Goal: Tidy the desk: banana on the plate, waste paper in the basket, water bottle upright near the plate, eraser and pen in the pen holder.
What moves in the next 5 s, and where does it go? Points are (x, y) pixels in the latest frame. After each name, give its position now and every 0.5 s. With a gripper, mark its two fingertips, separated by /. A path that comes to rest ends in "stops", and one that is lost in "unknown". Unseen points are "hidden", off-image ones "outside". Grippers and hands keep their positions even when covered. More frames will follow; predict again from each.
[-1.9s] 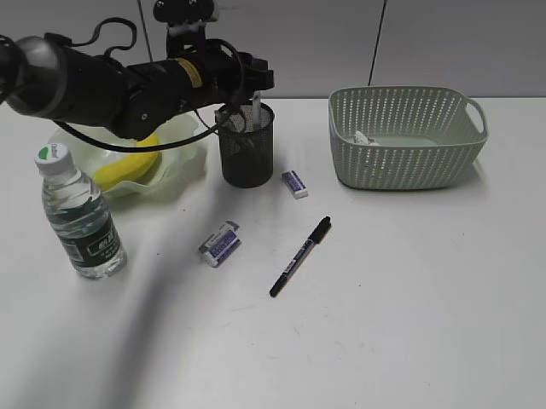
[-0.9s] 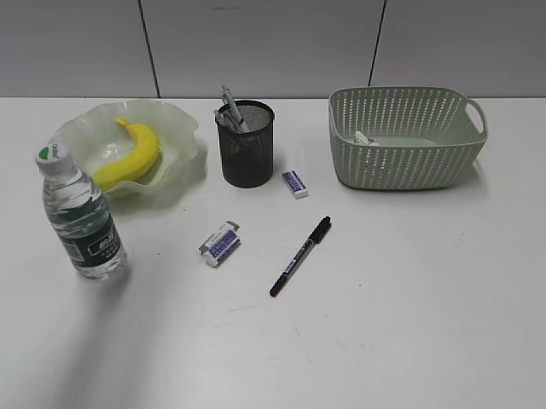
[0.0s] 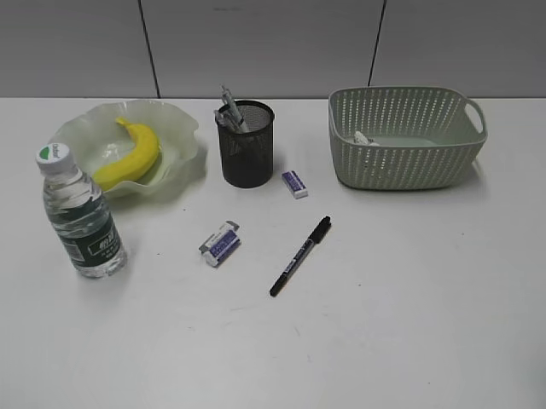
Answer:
black marker pen: (301, 256) (301, 256) (301, 256) (301, 256) (303, 248) (291, 179) (258, 55) (242, 61) (242, 94) (242, 127) (242, 134)
robot's right gripper: outside (342, 178)/(395, 182) (287, 223)/(330, 233) (288, 253)/(326, 264) (297, 263)/(306, 266) (298, 195)/(306, 195) (246, 25)/(253, 25) (245, 64)/(252, 62) (238, 89)/(249, 86) (249, 67)/(282, 61) (355, 69)/(384, 55)

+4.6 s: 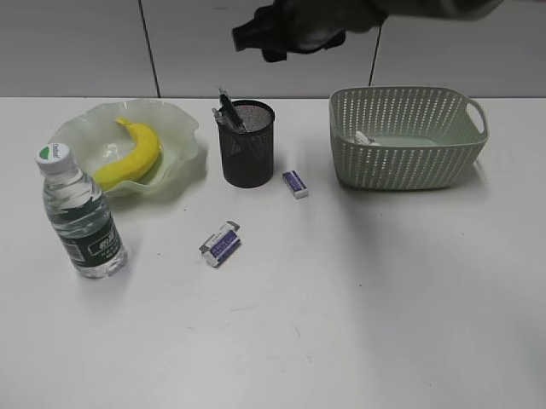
blue and white eraser: (222, 249) (222, 249) (222, 249) (222, 249) (222, 249) (222, 249) (222, 249) (222, 250) (230, 242) (250, 189) (245, 92)
robot's left gripper: outside outside outside outside outside (177, 146)/(207, 157) (220, 209)/(247, 222) (215, 231)/(242, 249) (226, 245)/(233, 249) (253, 182)/(259, 184) (238, 68)/(243, 68)
robot's right gripper: (265, 48)/(299, 41) (382, 70)/(412, 55) outside outside stops

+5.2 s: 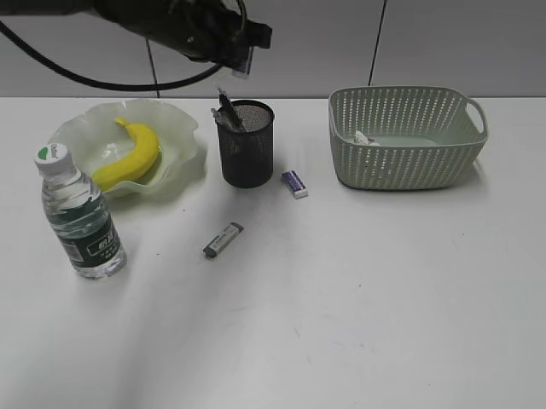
robot's left gripper: (238, 53)/(244, 53) (245, 100)/(251, 100) (227, 50)/(251, 50) outside outside stops
robot's right gripper: outside outside outside outside outside outside (480, 190)/(504, 168) (297, 140)/(328, 123) (276, 168)/(303, 157) (280, 174)/(306, 164) (280, 176)/(306, 166)

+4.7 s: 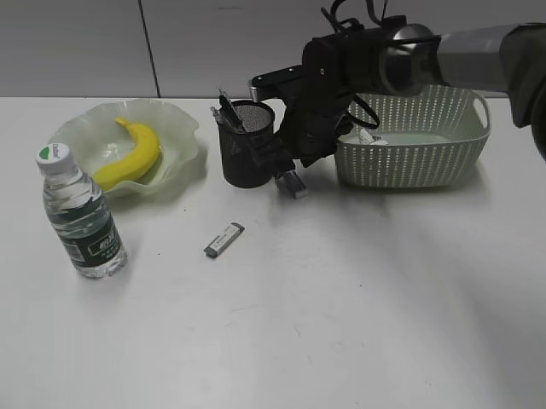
blue and white eraser: (295, 184) (295, 184) (295, 184) (295, 184) (295, 184) (295, 184) (296, 176) (298, 162) (301, 147) (272, 96) hidden
robot's right gripper: (278, 174)/(304, 164) (282, 171)/(309, 161) (264, 172)/(290, 156) (279, 169)/(304, 156) (275, 189)/(299, 177) (278, 191)/(302, 179) (279, 191)/(303, 180) (287, 189)/(298, 184) (294, 169)/(306, 163) (266, 91)/(279, 87) (243, 107)/(255, 104)

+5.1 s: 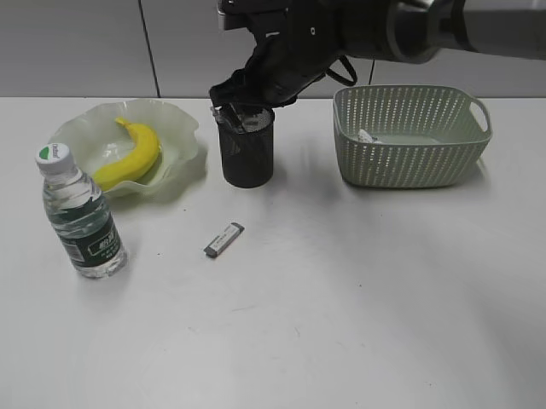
robot's left gripper: outside outside outside outside outside (181, 153)/(205, 172) (224, 216)/(245, 235) (222, 237)/(234, 248) (261, 131)/(270, 136) (239, 102)/(250, 105) (220, 44)/(253, 51)
robot's right gripper: (240, 107)/(257, 103) (282, 99)/(317, 87) (474, 127)/(520, 107) outside stops

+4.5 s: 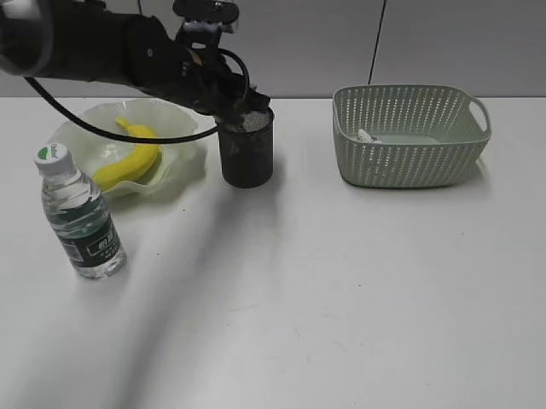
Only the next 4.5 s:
robot's left gripper: (239, 103)/(250, 106) (218, 36)/(251, 42) outside outside stops

